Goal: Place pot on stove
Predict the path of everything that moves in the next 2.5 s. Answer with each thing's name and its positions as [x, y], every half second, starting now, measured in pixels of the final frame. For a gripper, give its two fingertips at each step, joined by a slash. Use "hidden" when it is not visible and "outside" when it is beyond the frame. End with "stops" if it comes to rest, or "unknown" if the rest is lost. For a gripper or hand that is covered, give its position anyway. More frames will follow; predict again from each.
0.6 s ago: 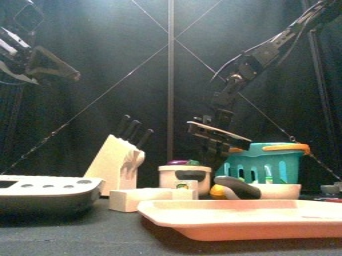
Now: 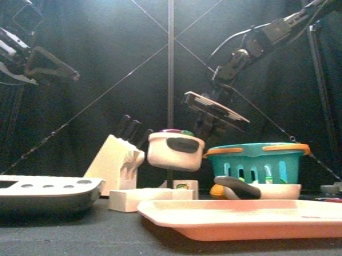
white pot with gray handles: [175, 151] [143, 119] [103, 127] [59, 128] [39, 144] [34, 143]
purple toy eggplant: [176, 136] [148, 98] [108, 104] [64, 105] [44, 121] [39, 120]
left gripper: [79, 75]/[76, 80] [79, 85]/[75, 90] [79, 102]/[75, 106] stops
right gripper: [194, 148]/[200, 152] [170, 120]/[176, 127] [134, 131]/[142, 138] [95, 133]/[103, 139] [80, 145]/[88, 152] [76, 144]/[84, 151]

